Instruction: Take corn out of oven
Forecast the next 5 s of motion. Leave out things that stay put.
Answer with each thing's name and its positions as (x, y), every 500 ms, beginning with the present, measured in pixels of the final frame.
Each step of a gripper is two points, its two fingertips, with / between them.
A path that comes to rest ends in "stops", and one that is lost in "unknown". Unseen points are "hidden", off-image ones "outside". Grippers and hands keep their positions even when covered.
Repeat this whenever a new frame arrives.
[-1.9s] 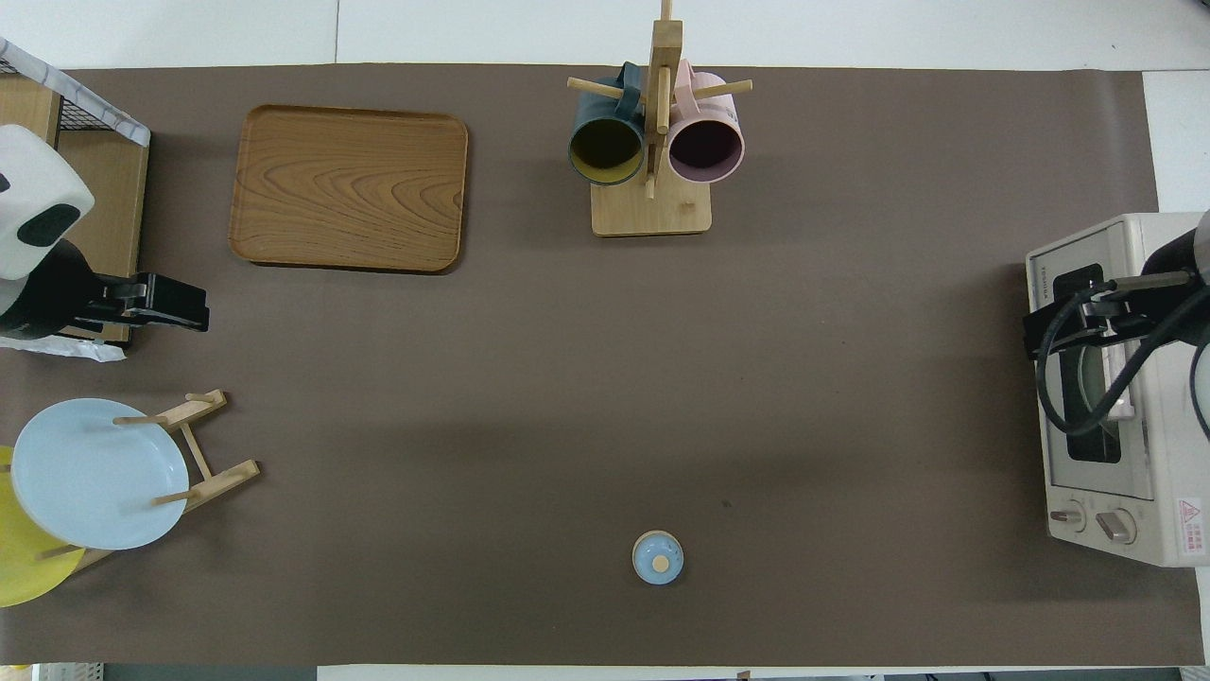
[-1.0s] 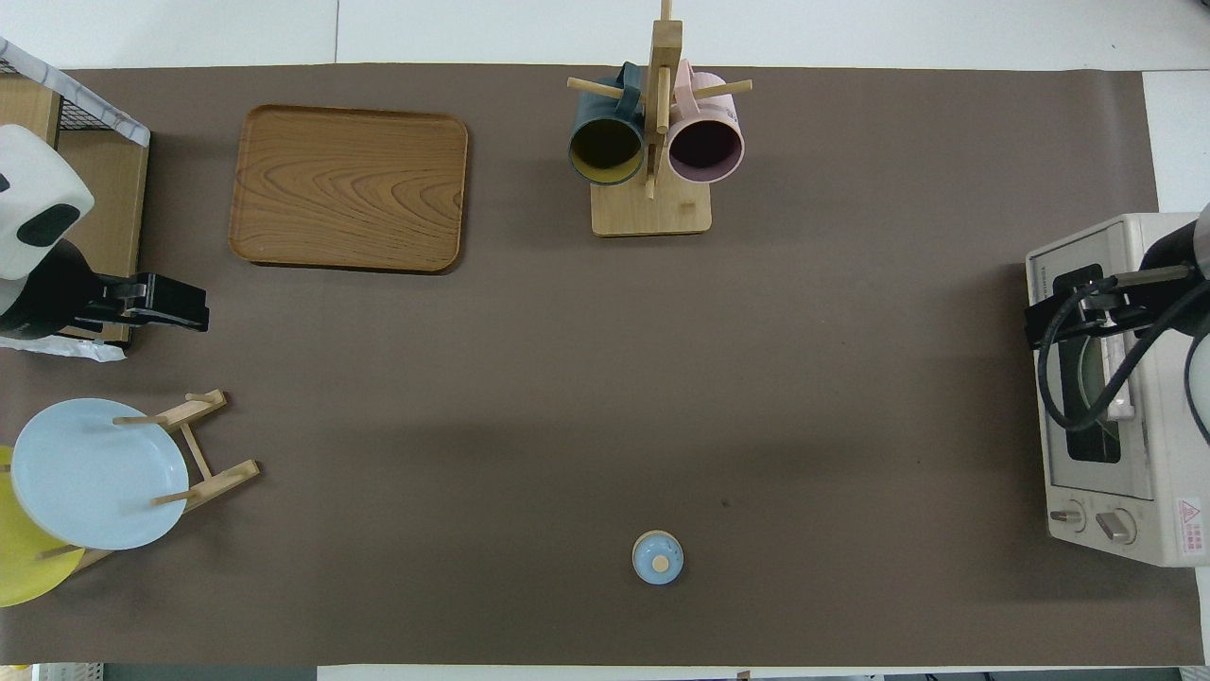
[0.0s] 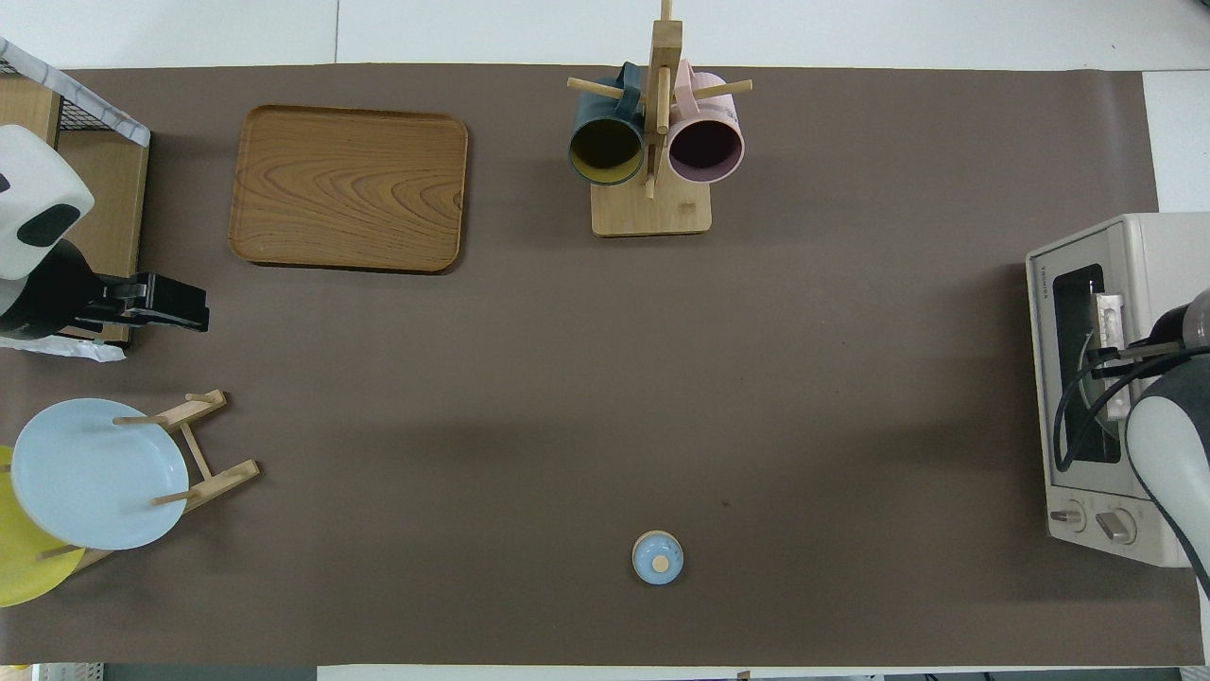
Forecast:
toaster oven door: (1091, 358) (1090, 358) (1065, 358) (1034, 361) (994, 367) (985, 369) stops
robot's right gripper: (1116, 367)/(1115, 367) (1114, 368)/(1114, 368) (1067, 368)/(1067, 368) (984, 368)/(983, 368) (919, 367)/(919, 367) (910, 355)/(909, 355) (951, 353)/(899, 354) (1018, 376)/(957, 379) (1028, 389)/(982, 392) (1024, 403)/(991, 406) (1021, 392)/(1016, 392)

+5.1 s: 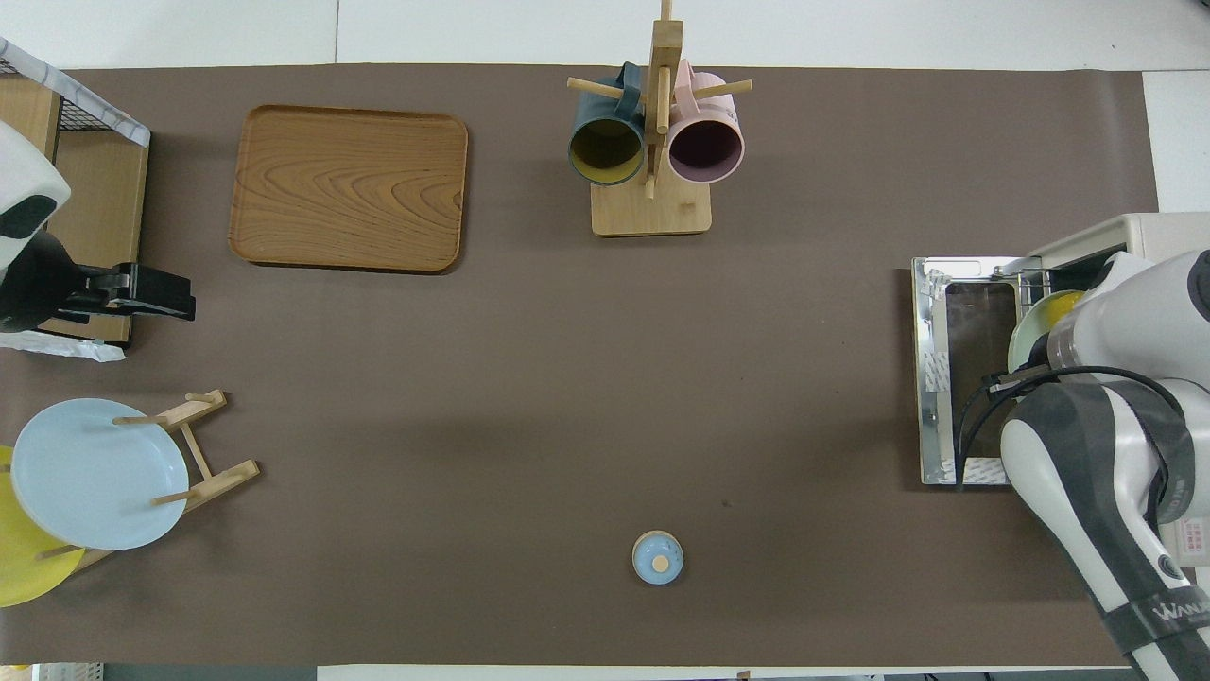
light green plate: (1078, 359) (989, 360) (845, 403) (722, 396) (648, 385) (638, 388) stops
yellow corn cob: (1076, 363) hidden (860, 411) (740, 404) (668, 391) (654, 392) stops
robot's left gripper: (182, 306)/(81, 310) (184, 304)/(83, 309) (184, 305)/(84, 310) (182, 308)/(82, 314) (179, 308)/(79, 315) (180, 308)/(80, 314) (196, 311)/(97, 315) (352, 316)/(262, 319) (442, 327)/(358, 330) (593, 341)/(520, 340) (659, 357)/(591, 353)
robot's right gripper: (1016, 386)/(1014, 387) (921, 393)/(919, 393) (765, 433)/(763, 433) (648, 412)/(646, 412) (585, 390)/(583, 390) (596, 392)/(554, 391) (699, 359)/(655, 356) (786, 414)/(767, 414) (880, 427)/(860, 428) (914, 425)/(897, 428) (924, 426)/(921, 427)

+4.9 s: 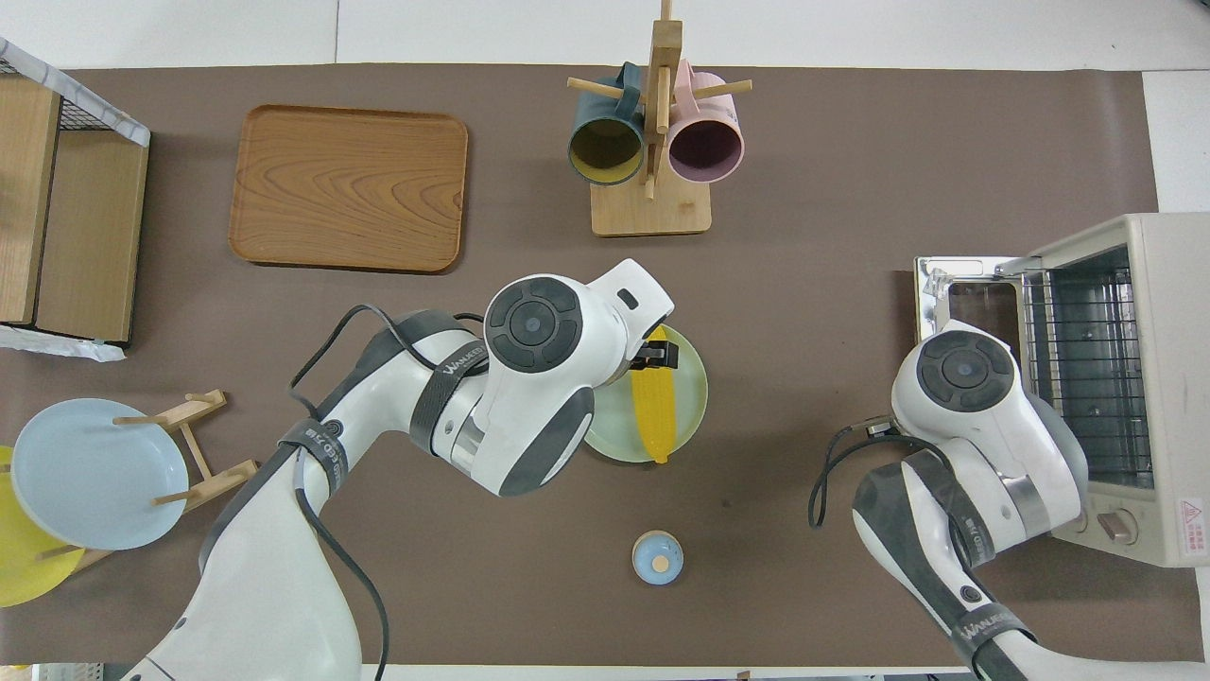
toaster oven door: (981, 371) (992, 369) (1055, 362) (1091, 358) stops
yellow corn cob: (652, 392) (652, 392) (652, 392) (654, 391) (650, 389) (575, 352) (412, 254) (353, 183) stops
robot's left gripper: (651, 354)/(582, 351) (667, 369)/(600, 361) (673, 376)/(607, 366) (679, 386)/(618, 375) (667, 387)/(629, 382) (569, 331)/(527, 331) (392, 239)/(352, 244) (363, 174)/(328, 181) (377, 176)/(343, 183) (381, 159)/(320, 170) (312, 147)/(242, 160)
robot's right gripper: (919, 426)/(916, 427) (959, 422)/(955, 423) (1146, 408)/(1138, 411) (1146, 384)/(1115, 395) (1107, 324)/(1037, 341) (1104, 324)/(1024, 335) (1134, 321)/(1027, 333) (1147, 324)/(1040, 325) (1146, 312)/(1041, 310) stops

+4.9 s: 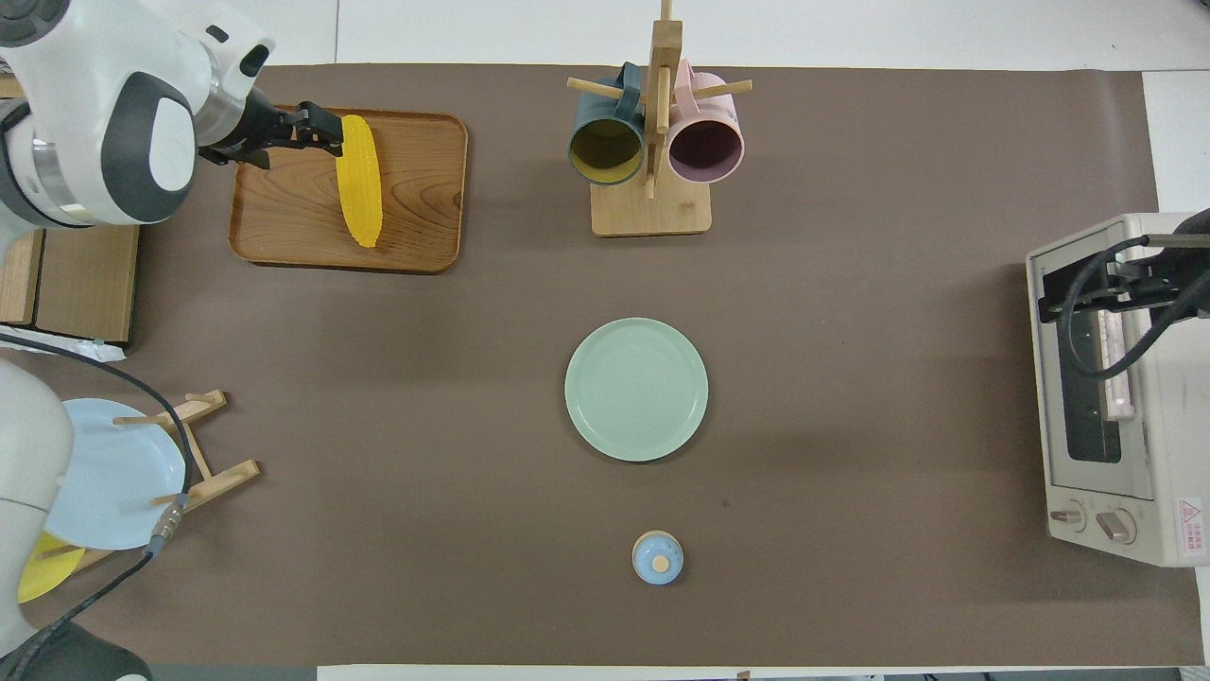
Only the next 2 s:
robot's left gripper: (334, 146)/(267, 158) (247, 190)/(163, 205) (179, 277)/(79, 294) (203, 316)/(106, 330) (188, 312)/(88, 327)
robot's right gripper: (1154, 313)/(1049, 310) (1155, 307)/(1050, 304) (1156, 276)/(1051, 273) stops

